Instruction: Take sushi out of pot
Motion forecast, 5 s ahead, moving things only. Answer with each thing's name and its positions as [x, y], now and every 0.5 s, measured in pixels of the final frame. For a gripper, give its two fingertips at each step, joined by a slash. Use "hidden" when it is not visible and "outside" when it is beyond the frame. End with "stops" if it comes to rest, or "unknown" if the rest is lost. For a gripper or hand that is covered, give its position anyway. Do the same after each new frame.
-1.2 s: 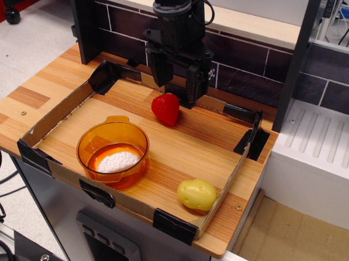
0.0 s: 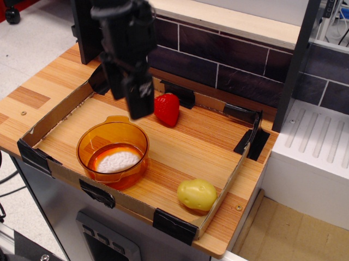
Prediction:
white and orange sushi: [117, 161] [117, 161] [117, 161] [117, 162] [116, 162] [110, 145] [125, 118] [171, 114] [200, 128] [202, 141] [208, 143]
black robot gripper: [120, 97]/[141, 116] [105, 112]/[123, 136] [104, 127]/[122, 153] [104, 141]/[121, 169] [105, 150]/[120, 174] [102, 136]/[117, 158] [118, 109]/[136, 130] [161, 108]/[186, 125] [187, 126]/[215, 139] [189, 138]/[216, 151] [186, 127]/[218, 144]

